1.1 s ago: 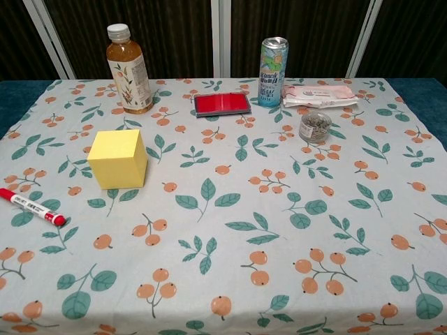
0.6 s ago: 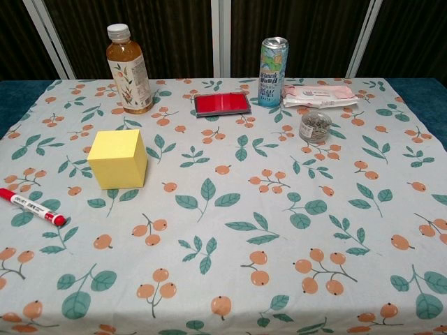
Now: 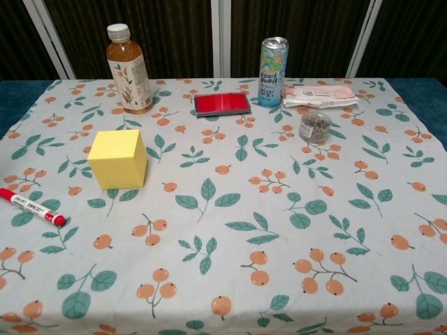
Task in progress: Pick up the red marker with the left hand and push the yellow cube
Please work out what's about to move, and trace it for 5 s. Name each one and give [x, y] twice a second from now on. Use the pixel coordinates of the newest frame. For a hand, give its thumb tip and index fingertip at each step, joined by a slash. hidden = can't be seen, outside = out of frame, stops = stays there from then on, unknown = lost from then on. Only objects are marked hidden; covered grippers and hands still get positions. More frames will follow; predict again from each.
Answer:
red marker: [31, 207] [31, 207] [31, 207] [31, 207] [32, 206] [18, 186] [36, 171] [75, 164] [111, 158] [130, 151] [140, 145]
yellow cube: [119, 158] [119, 158] [119, 158] [119, 158] [119, 158] [119, 158] [119, 158] [137, 157] [169, 153] [193, 150] [202, 148]
left robot hand: outside [0, 199]/[20, 174] [8, 214]/[37, 190] [19, 213]/[34, 197] [24, 212]/[31, 201] [10, 194]/[12, 182] [30, 178]/[33, 167] [69, 171]/[73, 160] [107, 164]/[111, 153] [127, 157]/[131, 146] [137, 151]/[141, 141]

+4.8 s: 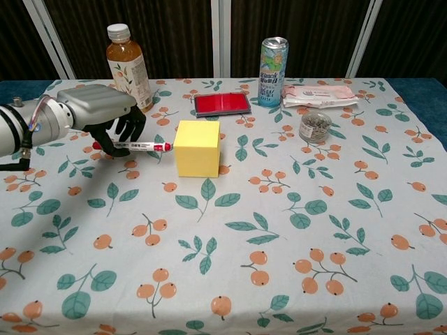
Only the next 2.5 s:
red marker: [132, 146] [153, 144] [185, 152] [182, 147] [119, 153] [82, 157]
yellow cube: [198, 148] [210, 149] [246, 156] [259, 161] stops
left robot hand: [129, 152]/[132, 142] [149, 150]/[154, 140] [182, 158]/[186, 147] [177, 153]/[182, 142] [115, 156]/[131, 140] [78, 158]/[101, 140]

